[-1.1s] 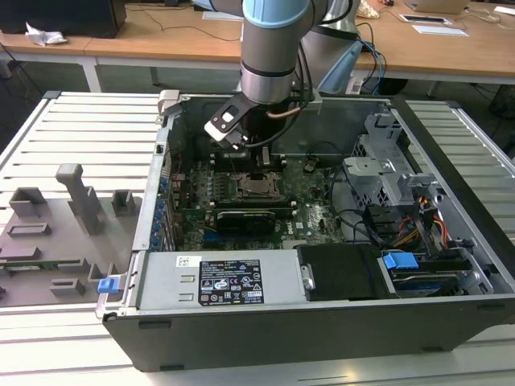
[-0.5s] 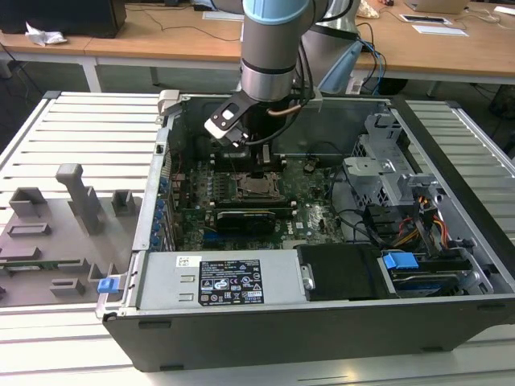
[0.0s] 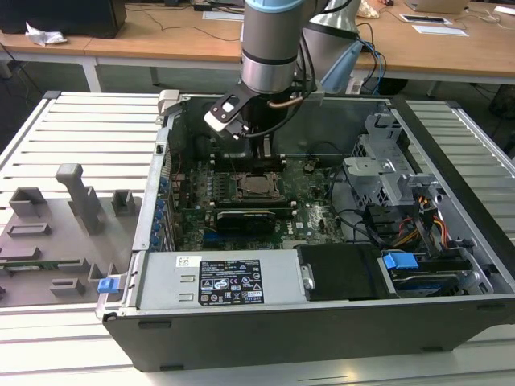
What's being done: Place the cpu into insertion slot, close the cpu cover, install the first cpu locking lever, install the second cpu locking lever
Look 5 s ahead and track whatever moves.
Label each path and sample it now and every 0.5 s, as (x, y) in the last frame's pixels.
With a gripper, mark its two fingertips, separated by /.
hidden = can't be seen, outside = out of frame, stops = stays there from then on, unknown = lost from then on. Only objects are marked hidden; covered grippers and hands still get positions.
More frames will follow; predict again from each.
gripper: (257, 173)/(257, 173) (258, 168)/(258, 168) (258, 165)/(258, 165) stops

